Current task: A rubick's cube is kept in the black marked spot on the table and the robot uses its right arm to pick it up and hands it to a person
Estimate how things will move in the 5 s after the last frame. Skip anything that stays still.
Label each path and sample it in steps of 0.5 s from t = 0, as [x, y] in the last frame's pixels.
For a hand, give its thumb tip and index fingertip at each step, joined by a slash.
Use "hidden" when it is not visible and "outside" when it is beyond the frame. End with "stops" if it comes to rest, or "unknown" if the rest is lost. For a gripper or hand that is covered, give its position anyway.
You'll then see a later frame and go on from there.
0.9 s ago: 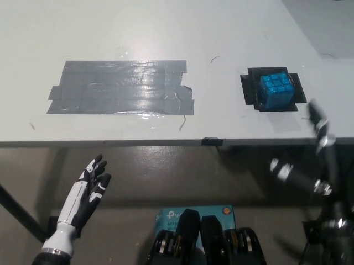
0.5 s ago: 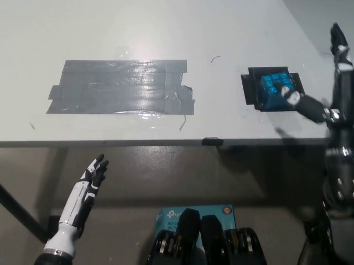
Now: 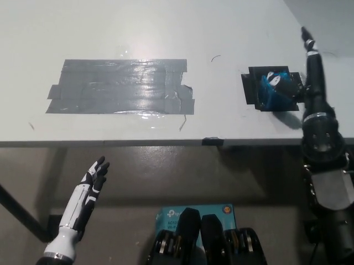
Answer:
blue Rubik's cube: [276, 91] [276, 91] [276, 91] [279, 88] [277, 87] [275, 88] [273, 88] [273, 84] [276, 82] [288, 75] [290, 48]
left robot hand: [103, 177]/[103, 157] [104, 176]/[104, 155] [104, 174]/[103, 153] [104, 172]/[103, 151] stops
right robot hand: [269, 75]/[303, 28] [261, 85]/[290, 46] [258, 102]/[288, 63] [262, 103]/[293, 63] [261, 102]/[292, 63] [259, 101]/[289, 63] [257, 99]/[286, 61] [257, 88]/[278, 63] [260, 82]/[276, 64] [275, 74]/[292, 55] [278, 48]/[301, 25]
human hand: outside outside outside outside outside outside outside outside outside [219, 32]/[228, 49] [201, 51]/[218, 94]

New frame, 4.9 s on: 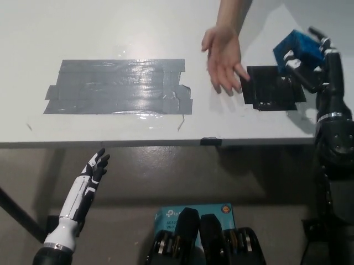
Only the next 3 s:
blue Rubik's cube: [298, 54] [258, 24] [226, 22] [213, 49] [206, 32] hidden hidden
left robot hand: [104, 169]/[103, 149] [104, 169]/[103, 148] [106, 168]/[104, 146] [108, 165]/[105, 143] [111, 165]/[106, 142] [111, 166]/[107, 144] [112, 173]/[106, 153]
right robot hand: [287, 54]/[310, 29] [244, 23]/[268, 11] [210, 20]/[231, 10] [196, 53]/[215, 30] [191, 51]/[220, 18] [202, 42]/[235, 1] [238, 90]/[274, 44]
human hand: [203, 50]/[218, 92] [195, 57]/[214, 100] [191, 58]/[211, 95] [191, 52]/[204, 78] [186, 25]/[189, 51] outside outside

